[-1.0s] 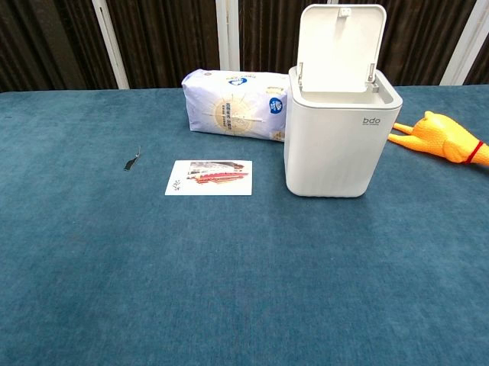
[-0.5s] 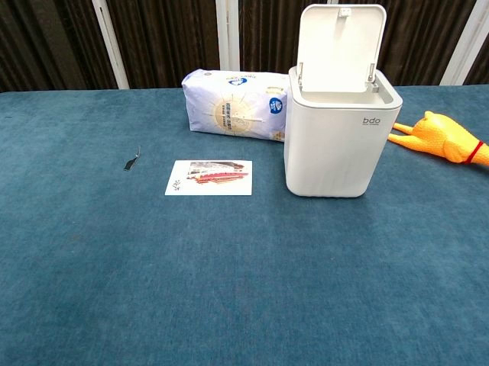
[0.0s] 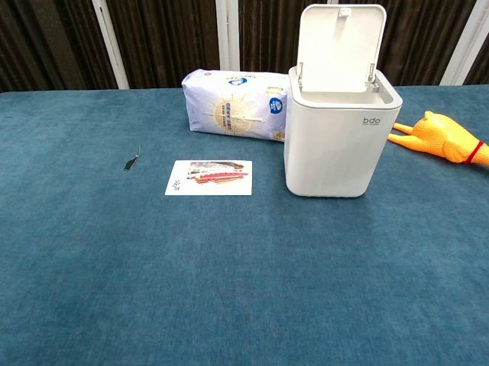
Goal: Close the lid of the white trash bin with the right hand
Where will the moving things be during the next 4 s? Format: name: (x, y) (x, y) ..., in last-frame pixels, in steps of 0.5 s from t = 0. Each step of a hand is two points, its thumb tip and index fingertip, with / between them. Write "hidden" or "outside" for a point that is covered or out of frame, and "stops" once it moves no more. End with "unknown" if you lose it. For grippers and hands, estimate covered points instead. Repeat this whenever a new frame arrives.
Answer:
white trash bin lid: (340, 48) (340, 48) (340, 48) (340, 48) (341, 48) (342, 56) (344, 68) (342, 83) (343, 86)
right robot hand: outside outside outside outside (387, 33)/(354, 13) (382, 44)/(348, 29) (376, 74)/(341, 56) (370, 112)/(333, 88) (374, 97)/(338, 72)

